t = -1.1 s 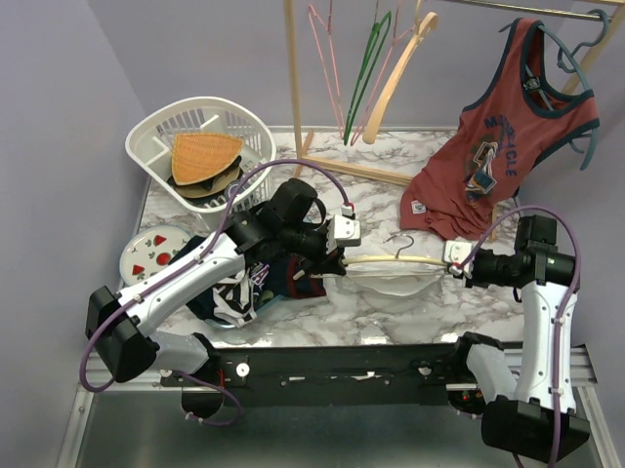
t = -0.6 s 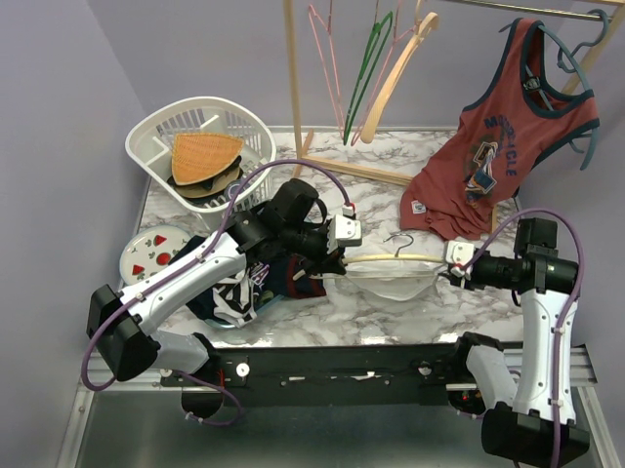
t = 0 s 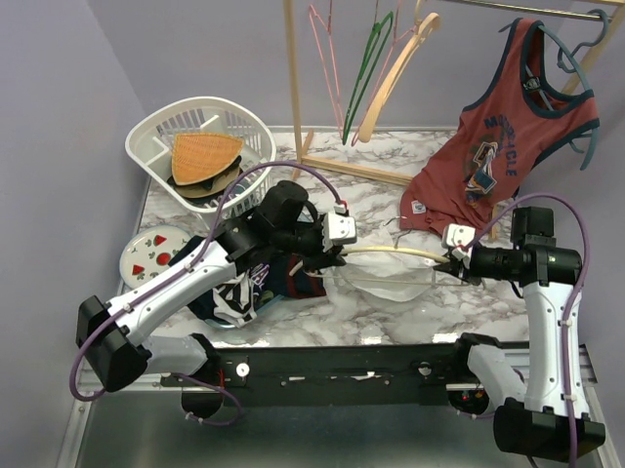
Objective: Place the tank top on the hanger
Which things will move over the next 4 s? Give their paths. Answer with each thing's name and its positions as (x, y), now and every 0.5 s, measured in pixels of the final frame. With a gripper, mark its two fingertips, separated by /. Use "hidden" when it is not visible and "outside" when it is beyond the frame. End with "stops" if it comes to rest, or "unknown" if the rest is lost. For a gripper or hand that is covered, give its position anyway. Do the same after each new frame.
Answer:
cream hanger with metal hook: (392, 260) (405, 245) (451, 192) (500, 111) (521, 67) (521, 67) (522, 66) (520, 77) (523, 82)
white tank top: (388, 279) (387, 270) (404, 234) (449, 167) (472, 128) (471, 130) (470, 131) (467, 137) (467, 138)
robot's left gripper: (345, 254)/(346, 263) (313, 202)/(331, 237) (286, 205)/(311, 235) (283, 202)/(309, 232) (283, 201)/(309, 231) (284, 203)/(310, 233) (284, 203)/(310, 233) (285, 204)/(311, 233) (274, 201)/(303, 222)
robot's right gripper: (434, 265)/(435, 262) (440, 266)/(442, 264) (478, 220)/(481, 218) (532, 138)/(536, 137) (542, 105)/(547, 104) (540, 106)/(544, 105) (539, 103)/(543, 102) (529, 120)/(566, 111) (503, 169)/(556, 156)

